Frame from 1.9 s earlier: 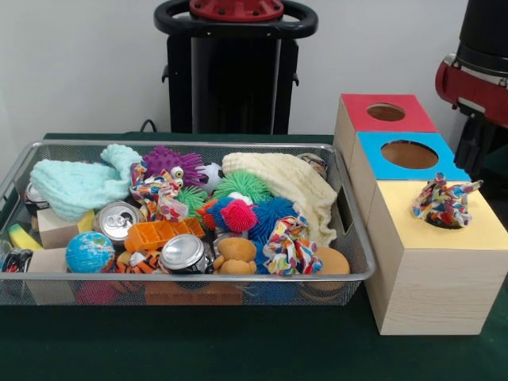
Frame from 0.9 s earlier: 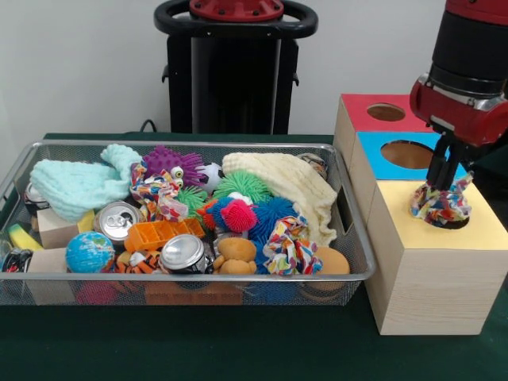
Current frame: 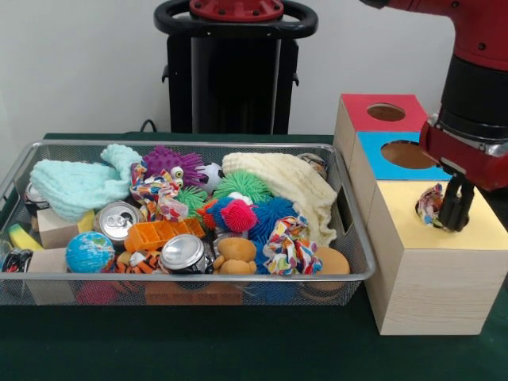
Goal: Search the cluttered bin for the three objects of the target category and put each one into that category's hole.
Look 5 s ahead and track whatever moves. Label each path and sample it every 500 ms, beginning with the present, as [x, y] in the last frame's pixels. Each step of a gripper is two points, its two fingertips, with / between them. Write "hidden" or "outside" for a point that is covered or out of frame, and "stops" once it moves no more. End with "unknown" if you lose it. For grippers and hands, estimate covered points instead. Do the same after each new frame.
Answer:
gripper: [436, 215]/[436, 215] [447, 230]/[447, 230] [453, 209]/[453, 209] [468, 161]/[468, 161] [447, 212]/[447, 212] [450, 204]/[450, 204] [456, 201]/[456, 201] [453, 220]/[453, 220] [462, 195]/[462, 195] [446, 219]/[446, 219] [455, 214]/[455, 214]

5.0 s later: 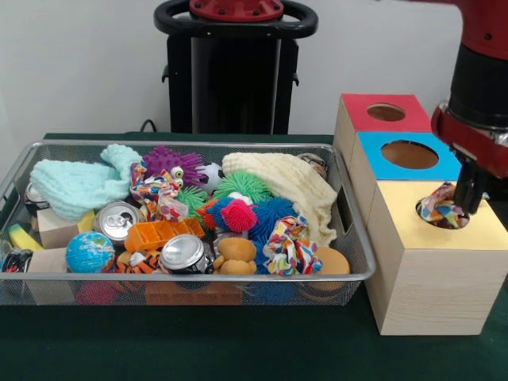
crumpled multicolored paper: [446, 206] [446, 206] [446, 206] [446, 206] [446, 206] [446, 205] [446, 203] [452, 206] [455, 208] [448, 203] [438, 192]
gripper: [455, 199]/[455, 199] [446, 112]/[446, 112] [474, 150]/[474, 150] [486, 167]/[486, 167] [461, 180]/[461, 180] [443, 211]/[443, 211] [439, 200]/[439, 200] [461, 219]/[461, 219] [459, 224]/[459, 224] [448, 212]/[448, 212] [411, 159]/[411, 159]

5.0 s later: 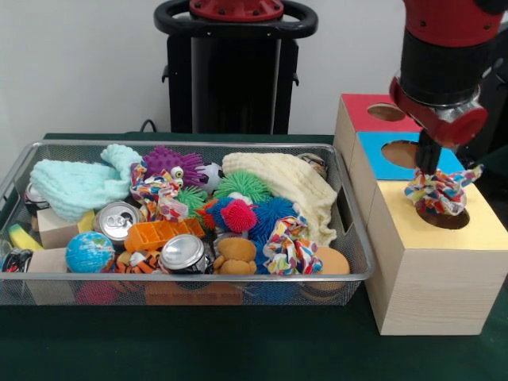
gripper: [417, 164]/[417, 164] [378, 182]/[378, 182] [388, 163]/[388, 163] [369, 93]/[369, 93] [335, 105]/[335, 105] [392, 120]/[392, 120] [503, 192]/[503, 192] outside outside [501, 187]/[501, 187] [493, 186]/[493, 186]

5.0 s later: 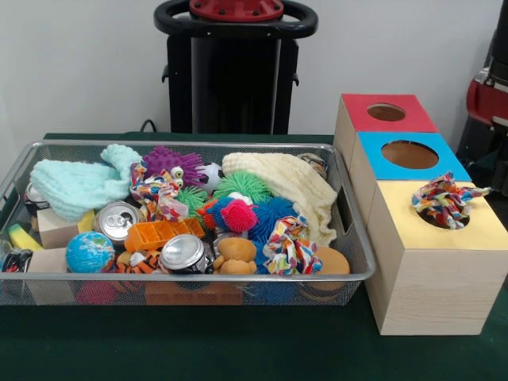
gripper: [494, 187]/[494, 187] [497, 201]/[497, 201] [506, 187]/[506, 187] outside [476, 159]/[476, 159] [424, 163]/[424, 163] [402, 171]/[402, 171] [440, 186]/[440, 186] [477, 190]/[477, 190] [481, 164]/[481, 164] [463, 190]/[463, 190]

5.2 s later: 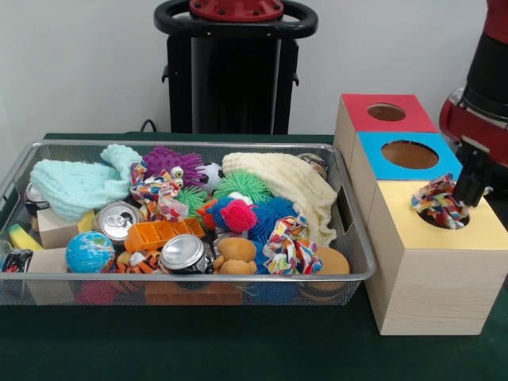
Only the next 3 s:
crumpled multicolored paper: [444, 201] [437, 194] [433, 209] hidden [430, 211] hidden hidden
gripper: [457, 196]/[457, 196] [440, 187]/[440, 187] [425, 220]/[425, 220] [420, 249]/[420, 249] [421, 177]/[421, 177] [435, 164]/[435, 164] [403, 125]/[403, 125]

